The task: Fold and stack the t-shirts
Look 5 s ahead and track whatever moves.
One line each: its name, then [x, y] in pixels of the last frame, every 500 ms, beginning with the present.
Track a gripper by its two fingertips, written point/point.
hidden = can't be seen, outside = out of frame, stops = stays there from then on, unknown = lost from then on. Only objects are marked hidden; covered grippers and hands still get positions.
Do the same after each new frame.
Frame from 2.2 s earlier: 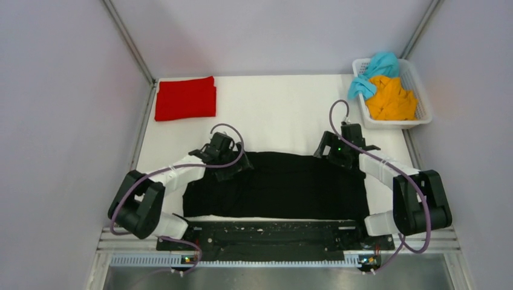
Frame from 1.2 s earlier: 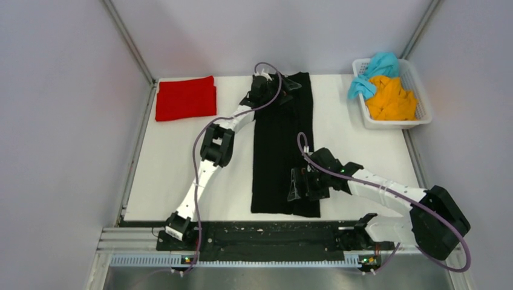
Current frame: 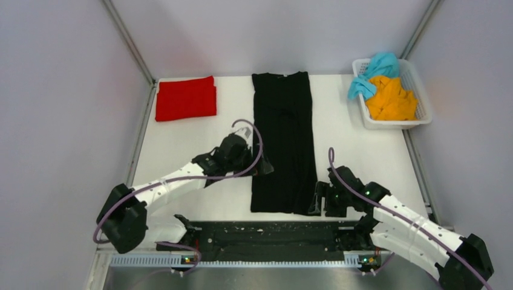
black t-shirt: [284, 145] [284, 145] [284, 146] [285, 151] [283, 142] [282, 128] [282, 123] stops
robot's left gripper: [253, 172]/[273, 169] [239, 206]/[258, 200] [252, 206]/[260, 203] [255, 215]/[255, 215] [263, 191]/[263, 191] [259, 143]/[259, 143] [259, 123]/[259, 123] [257, 123]/[257, 123] [250, 122]/[262, 117] [239, 141]/[257, 134] [248, 162]/[262, 155]
robot's right gripper: [310, 211]/[325, 214] [311, 212]/[319, 213] [314, 211]/[317, 212] [317, 221]/[318, 221] [310, 196]/[311, 196] [307, 146]/[308, 146] [307, 125]/[307, 126] [305, 122]/[305, 122] [303, 117]/[312, 121] [303, 131]/[321, 138] [305, 155]/[318, 163]

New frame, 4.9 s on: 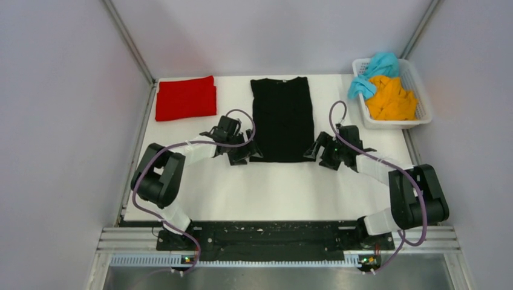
black t-shirt: [282, 120] [282, 120] [281, 134] [278, 144] [276, 137] [275, 129] [273, 127] [273, 127] [274, 126] [276, 126] [267, 123]
robot's left gripper: [247, 163]/[262, 156] [254, 160]/[258, 158] [255, 168]/[255, 168] [250, 188]/[250, 188] [245, 141]/[245, 141] [240, 112]/[240, 112] [243, 108]/[244, 107] [234, 117]/[251, 108] [240, 130]/[256, 122] [253, 125]/[257, 123] [244, 121]/[245, 121]
robot's right gripper: [305, 155]/[319, 163] [308, 158]/[314, 162] [313, 170]/[313, 170] [316, 185]/[316, 185] [312, 131]/[312, 131] [305, 105]/[305, 105] [301, 101]/[302, 102] [296, 99]/[311, 108] [282, 122]/[293, 127] [284, 135]/[295, 142] [294, 126]/[309, 130]

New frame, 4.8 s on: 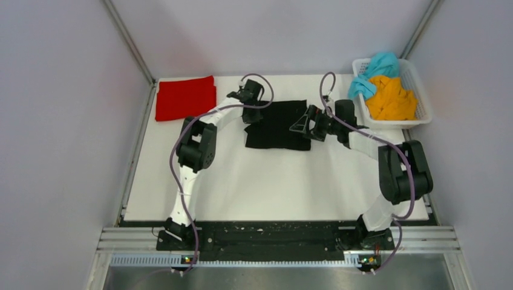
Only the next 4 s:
black t-shirt: [278, 125] [244, 119] [221, 101] [210, 90] [201, 87] [191, 94] stops
robot's left gripper: [254, 123]/[255, 123] [221, 104]/[221, 104] [203, 74]/[203, 74] [197, 65]/[197, 65] [185, 64]/[185, 64] [154, 85]/[175, 82] [162, 91]/[182, 81] [198, 152]/[219, 144] [187, 155]/[207, 146]
robot's right gripper: [290, 128]/[303, 135] [305, 128]/[323, 131] [311, 128]/[331, 131] [313, 128]/[333, 131] [315, 128]/[335, 131] [317, 130]/[339, 134] [324, 129]/[346, 133] [334, 145]/[356, 154] [338, 146]/[359, 155]

